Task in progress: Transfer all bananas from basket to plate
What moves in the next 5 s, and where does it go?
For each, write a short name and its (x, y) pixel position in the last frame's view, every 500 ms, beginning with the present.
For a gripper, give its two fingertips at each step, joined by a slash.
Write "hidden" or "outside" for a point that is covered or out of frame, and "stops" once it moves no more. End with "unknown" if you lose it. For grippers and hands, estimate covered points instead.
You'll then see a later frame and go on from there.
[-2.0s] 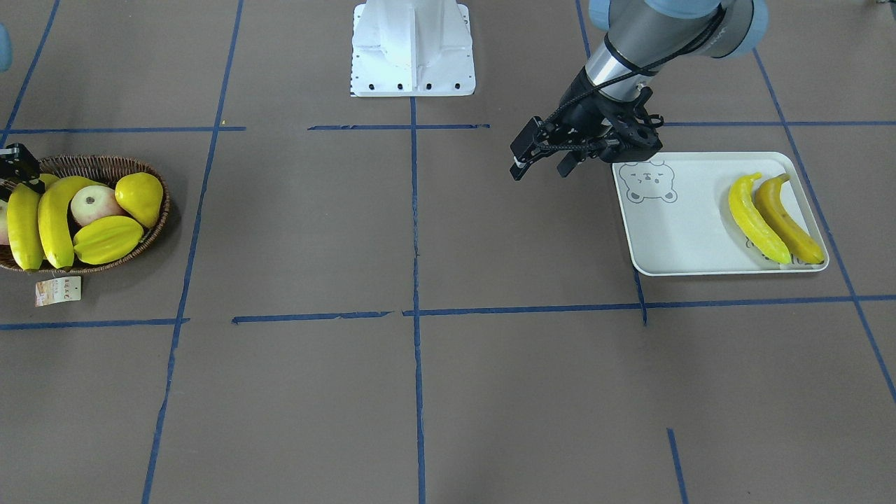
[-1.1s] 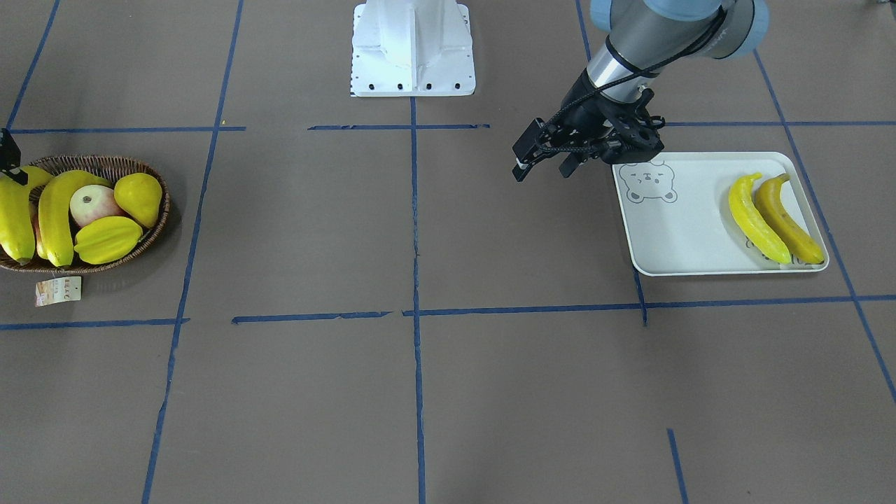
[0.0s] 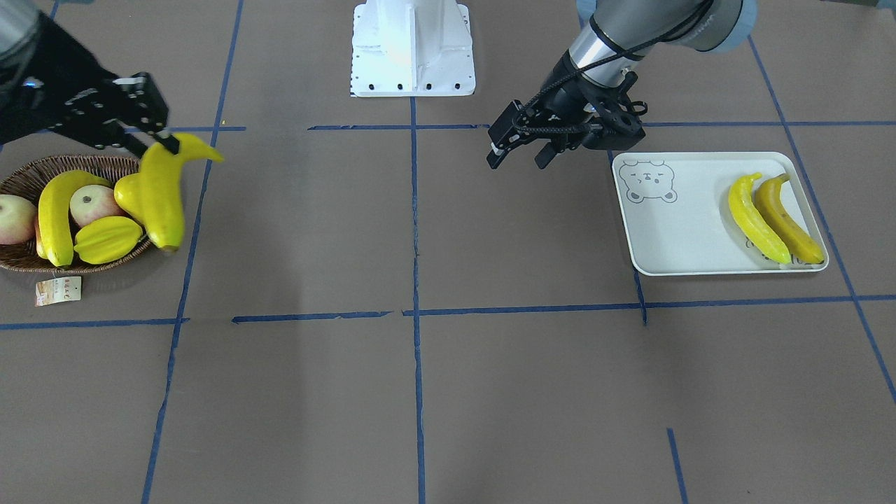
yellow banana: (164, 188) (280, 155) (395, 123) (405, 122) (408, 124) (411, 127) (477, 149) (551, 173) (626, 198) (667, 212) (695, 221)
robot's left gripper: (537, 165)/(493, 164) (498, 151)/(457, 142) (469, 142)/(426, 129) (439, 136)/(395, 121) (425, 131)/(383, 117) (407, 128)/(388, 121) (410, 130)/(392, 124) (486, 179)/(468, 178) (617, 211)/(600, 215) (688, 212)/(670, 218) (709, 218)/(692, 225)
robot's right gripper: (178, 149)/(154, 157) (340, 118)/(318, 126) (399, 87)/(377, 97) (408, 81)/(387, 91) (409, 80)/(388, 90) (412, 79)/(385, 91) (421, 64)/(369, 88) (397, 71)/(344, 93) (372, 88)/(318, 107) stops

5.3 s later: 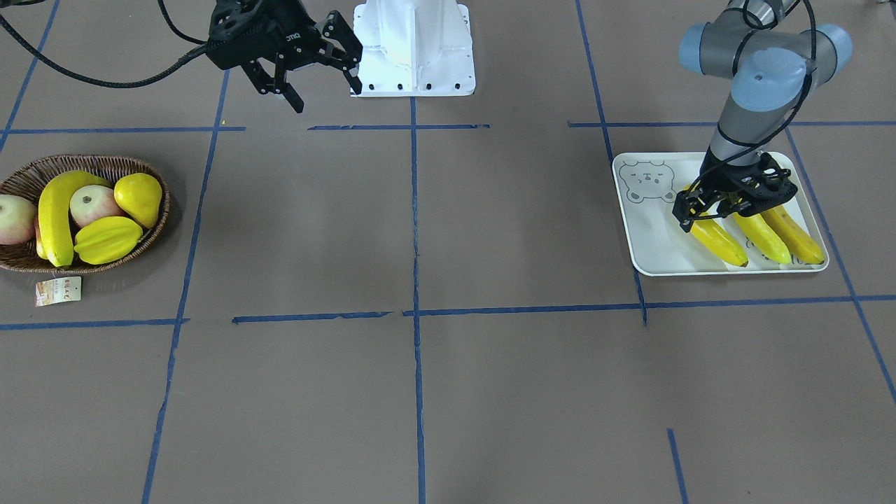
curved yellow banana: (57, 213) (57, 213) (57, 213) (57, 213) (57, 213) (57, 213) (57, 213) (56, 214) (48, 211) (20, 200) (72, 206)
robot's left gripper: (716, 217)/(687, 228) (701, 200)/(655, 207) (608, 174)/(564, 176) (562, 162)/(518, 161) (552, 159)/(507, 157) stops
robot's right gripper: (357, 92)/(304, 109) (304, 102)/(251, 115) (215, 108)/(158, 120) (129, 131)/(74, 145) (55, 161)/(8, 175) (55, 173)/(8, 183) (73, 176)/(28, 186) (80, 186)/(38, 196) (76, 188)/(52, 195) (41, 177)/(24, 183) (68, 171)/(52, 181)

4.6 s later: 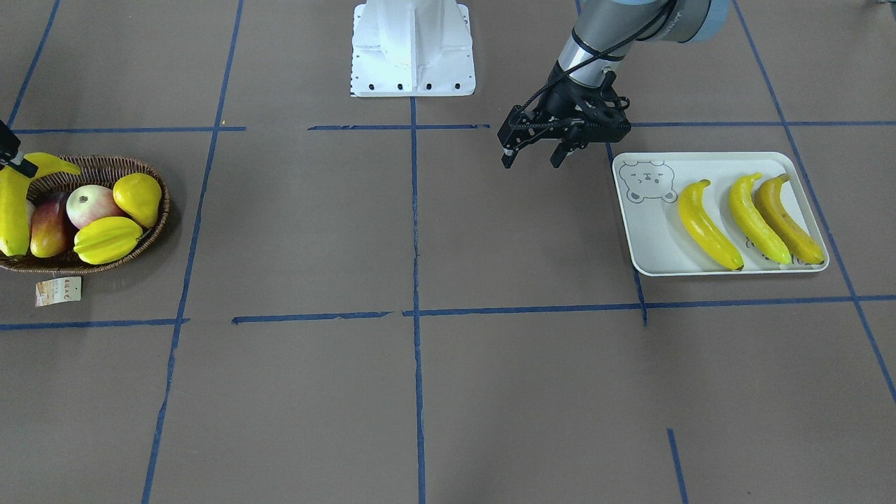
curved yellow banana: (17, 199) (79, 207) (229, 196) (372, 180) (398, 157) (415, 143) (420, 141) (421, 139) (421, 137) (474, 153) (546, 172)
robot's left gripper: (551, 164)/(507, 164) (548, 163)/(503, 163) (517, 153)/(472, 148) (466, 141)/(423, 128) (446, 151)/(401, 139) (445, 165)/(401, 154) (438, 160)/(396, 149) (430, 154)/(393, 143) (415, 155)/(401, 151) (418, 157)/(403, 154) (481, 191)/(466, 192)
robot's right gripper: (37, 175)/(20, 181) (83, 174)/(67, 185) (263, 185)/(247, 196) (382, 149)/(366, 161) (412, 120)/(396, 134) (418, 107)/(403, 121) (420, 105)/(404, 120) (421, 104)/(406, 119) (421, 94)/(398, 116) (422, 80)/(384, 116) (398, 73)/(353, 103)

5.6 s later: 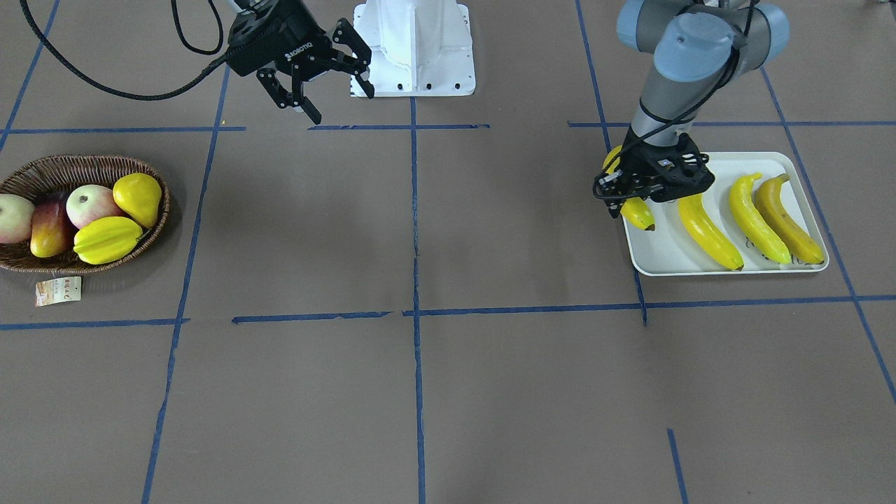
curved yellow banana: (626, 193) (639, 202) (653, 210) (666, 219) stops
robot's left gripper: (623, 210)/(608, 214) (670, 215)/(655, 219) (676, 219)/(658, 224) (694, 208)/(647, 221) (762, 207)/(707, 211) outside/(858, 206) outside outside stops
robot's right gripper: (371, 96)/(322, 120) (364, 101)/(315, 124) (362, 100)/(313, 123) (315, 122)/(262, 141) (170, 159)/(107, 176) outside outside outside outside stops

